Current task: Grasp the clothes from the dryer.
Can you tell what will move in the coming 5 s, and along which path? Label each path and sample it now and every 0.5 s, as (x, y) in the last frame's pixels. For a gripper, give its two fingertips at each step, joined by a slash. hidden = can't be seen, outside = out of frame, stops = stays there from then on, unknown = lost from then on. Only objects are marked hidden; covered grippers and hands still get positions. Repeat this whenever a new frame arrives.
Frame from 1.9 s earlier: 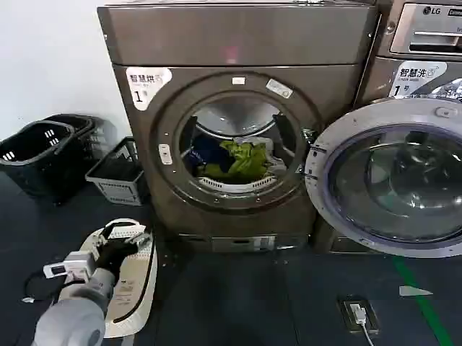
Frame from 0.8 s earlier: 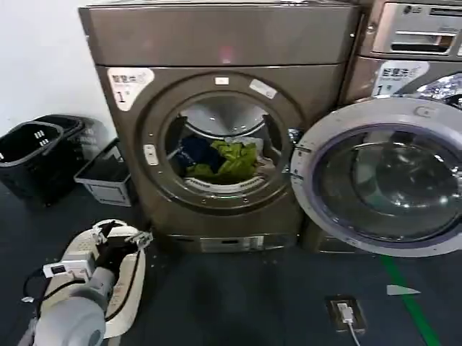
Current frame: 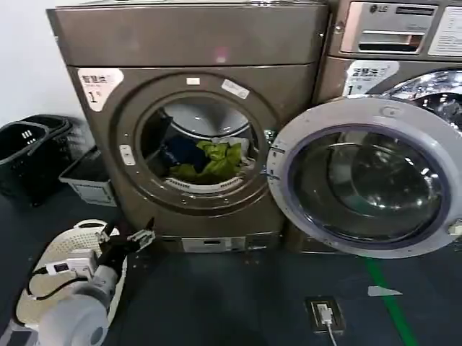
lime green garment: (213, 162) (204, 162) (193, 162) (194, 164) (195, 165) (194, 170) (191, 176) (188, 182) (188, 192) (188, 200) (188, 203)
navy blue garment: (184, 153) (175, 153) (164, 153) (165, 154) (165, 156) (162, 160) (159, 166) (154, 172) (153, 180) (150, 187) (149, 190)
light grey garment: (240, 154) (231, 153) (220, 152) (221, 154) (221, 155) (219, 160) (217, 165) (215, 172) (214, 180) (212, 191) (210, 196)
robot's left gripper: (126, 214)/(154, 213) (129, 213)/(158, 212) (132, 212)/(161, 212) (141, 207)/(169, 208) (142, 206)/(171, 207) (144, 205)/(172, 206) (144, 203)/(172, 204) (144, 202)/(172, 204) (145, 202)/(173, 203) (145, 202)/(172, 203) (146, 197)/(174, 198)

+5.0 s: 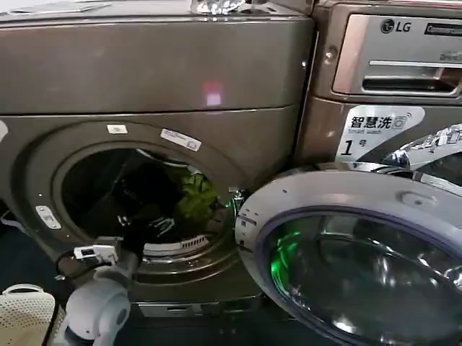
robot's left gripper: (146, 197)/(174, 198) (158, 180)/(184, 180) (172, 162)/(196, 162) (179, 146)/(201, 146) (185, 138)/(206, 138) (197, 141)/(215, 145) (210, 154)/(225, 164) (212, 172)/(221, 187) (201, 192)/(204, 209) (190, 203)/(189, 221) (187, 211)/(185, 229)

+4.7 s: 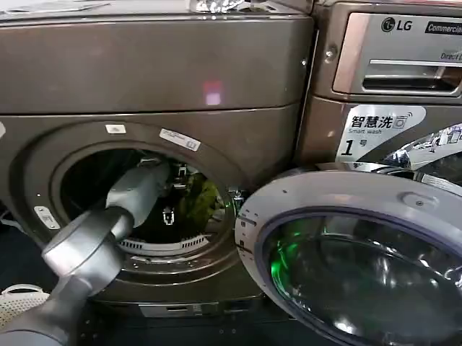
lime green garment: (188, 203) (189, 203) (190, 204) (191, 205) (191, 203) (190, 200) (193, 196) (192, 189) (191, 181) (187, 178) (186, 177)
navy blue garment: (149, 190) (150, 192) (151, 193) (152, 194) (155, 196) (162, 199) (170, 203) (175, 204) (178, 203) (175, 203) (174, 203)
light grey garment: (210, 196) (210, 196) (210, 196) (210, 197) (212, 201) (212, 205) (210, 204) (207, 198) (204, 192) (201, 196) (200, 197)
robot's left gripper: (188, 206)/(186, 224) (185, 218)/(184, 226) (183, 223)/(183, 226) (183, 223)/(183, 223) (190, 215)/(190, 215) (205, 197)/(205, 197) (213, 169)/(213, 169) (202, 143)/(202, 143) (191, 128)/(191, 128) (173, 129)/(173, 129) (171, 133)/(171, 133)

